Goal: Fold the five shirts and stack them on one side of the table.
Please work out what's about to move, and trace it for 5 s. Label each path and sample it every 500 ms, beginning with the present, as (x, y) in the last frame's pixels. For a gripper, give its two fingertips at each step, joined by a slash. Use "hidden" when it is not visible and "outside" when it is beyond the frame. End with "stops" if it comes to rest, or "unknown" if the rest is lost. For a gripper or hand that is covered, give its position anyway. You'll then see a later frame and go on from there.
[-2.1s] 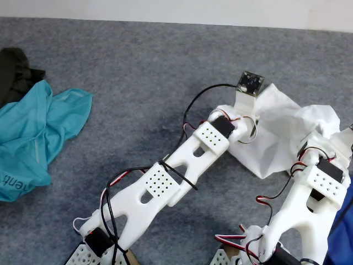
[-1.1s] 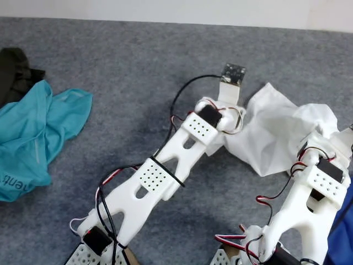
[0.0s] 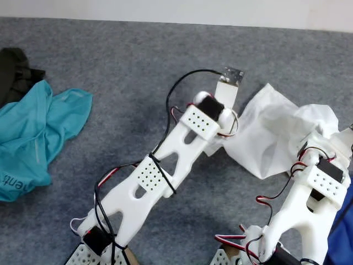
white printed T-shirt: (279, 136) (280, 140) (277, 150) (278, 151) (277, 150) (277, 148) (228, 131) (221, 130) (215, 129) (209, 128) (208, 128)
left gripper: (215, 124)/(229, 130) (190, 96)/(207, 100) (158, 78)/(176, 79) (180, 97)/(199, 100) (217, 129)/(238, 136) (220, 138)/(223, 140) (165, 110)/(169, 112) (161, 104)/(172, 106) (157, 98)/(174, 101) (154, 92)/(176, 95) (157, 84)/(181, 88)
right gripper: (312, 130)/(317, 132) (301, 134)/(307, 136) (274, 169)/(280, 169) (286, 179)/(292, 179) (303, 178)/(309, 180) (303, 177)/(309, 179) (302, 172)/(308, 174) (295, 168)/(301, 171) (289, 165)/(295, 168) (283, 162)/(289, 165) (280, 159)/(287, 162)

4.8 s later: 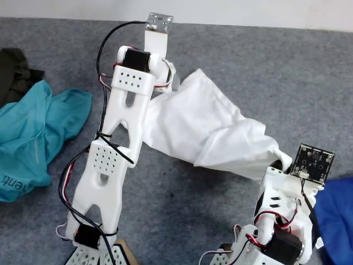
white printed T-shirt: (208, 128) (207, 128) (206, 128) (206, 128) (205, 128) (204, 124) (206, 109) (212, 79) (214, 59) (198, 75) (193, 92)
left gripper: (153, 87)/(176, 91) (162, 78)/(187, 84) (167, 72)/(190, 77) (174, 81)/(196, 86) (181, 89)/(202, 94) (174, 77)/(185, 80) (159, 58)/(164, 60) (130, 29)/(136, 30) (106, 5)/(112, 5) (94, 2)/(101, 2) (63, 1)/(73, 1)
right gripper: (280, 161)/(287, 163) (280, 157)/(286, 160) (269, 144)/(275, 146) (268, 141)/(274, 143) (267, 138)/(273, 140) (268, 139)/(274, 141) (277, 120)/(283, 122) (299, 70)/(306, 72) (313, 34)/(319, 36) (299, 52)/(307, 54) (307, 70)/(320, 70)

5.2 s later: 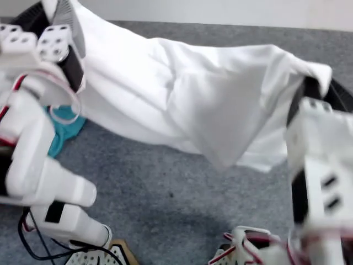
white printed T-shirt: (190, 98) (174, 131) (179, 166) (189, 156) (189, 153) (188, 148) (188, 145) (188, 141) stops
left gripper: (50, 0)/(62, 0) (37, 16)/(49, 12) (68, 96)/(78, 93) (103, 91)/(109, 89) (113, 93)/(118, 92) (120, 87)/(128, 86) (118, 84)/(138, 81) (115, 80)/(149, 76) (114, 79)/(156, 74) (114, 83)/(156, 78) (114, 89)/(156, 83)
right gripper: (310, 77)/(325, 76) (285, 114)/(299, 113) (265, 123)/(277, 121) (249, 104)/(258, 104) (251, 100)/(259, 101) (253, 95)/(260, 97) (254, 92)/(261, 93) (254, 89)/(262, 90) (255, 89)/(267, 90) (243, 99)/(264, 98) (221, 111)/(244, 106)

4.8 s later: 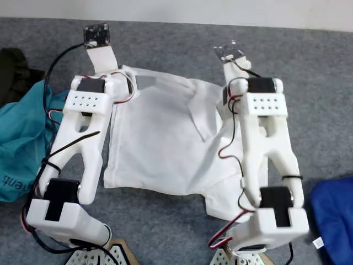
left gripper: (114, 87)/(156, 81) (115, 93)/(156, 87) (116, 97)/(156, 89) (116, 99)/(156, 89) (116, 100)/(156, 91) (116, 100)/(156, 92) (116, 99)/(156, 89) (117, 91)/(154, 80) (119, 78)/(151, 68) (122, 76)/(150, 66) (123, 74)/(142, 69)
right gripper: (226, 109)/(249, 104) (213, 114)/(237, 111) (208, 118)/(232, 116) (208, 122)/(229, 121) (207, 124)/(228, 124) (206, 126)/(222, 125) (207, 128)/(216, 128) (210, 128)/(215, 128) (214, 125)/(219, 125) stops

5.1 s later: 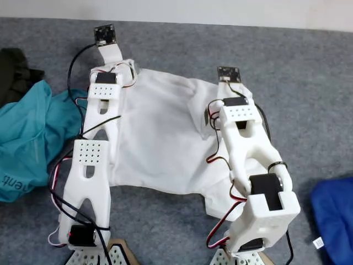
white printed T-shirt: (185, 139) (185, 139) (186, 139) (187, 139) (189, 140) (193, 150) (196, 159) (198, 163) (200, 166) (200, 167) (197, 171)
left gripper: (124, 73)/(140, 70) (126, 72)/(131, 71) (120, 71)/(125, 69) (115, 68)/(120, 67) (114, 69)/(119, 68) (114, 95)/(119, 95) (113, 125)/(118, 125) (108, 164)/(113, 165) (105, 179)/(110, 181) (103, 181)/(108, 183) (99, 185)/(104, 188)
right gripper: (215, 126)/(220, 126) (215, 126)/(220, 126) (234, 109)/(239, 109) (253, 93)/(258, 95) (268, 96)/(274, 98) (266, 131)/(272, 133) (265, 163)/(270, 164) (265, 185)/(271, 185) (264, 208)/(270, 207) (266, 214)/(277, 211) (266, 210)/(285, 209)

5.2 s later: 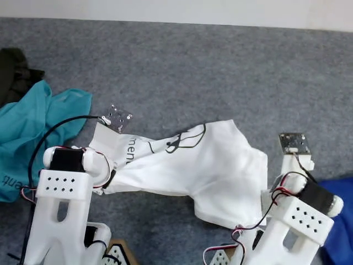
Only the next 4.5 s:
white printed T-shirt: (196, 172) (195, 173) (193, 174) (193, 173) (193, 169) (193, 166) (192, 163) (190, 163) stops
left gripper: (98, 187)/(102, 189) (98, 186)/(113, 190) (96, 172)/(153, 177) (105, 159)/(164, 145) (108, 148)/(163, 136) (110, 138)/(162, 126) (112, 132)/(161, 121) (111, 133)/(161, 123) (111, 135)/(161, 127) (111, 139)/(162, 134)
right gripper: (266, 209)/(288, 208) (264, 205)/(287, 204) (262, 195)/(285, 194) (255, 161)/(275, 161) (253, 154)/(267, 155) (250, 148)/(259, 149) (249, 152)/(255, 152) (248, 169)/(257, 169) (249, 188)/(260, 188) (251, 210)/(264, 209)

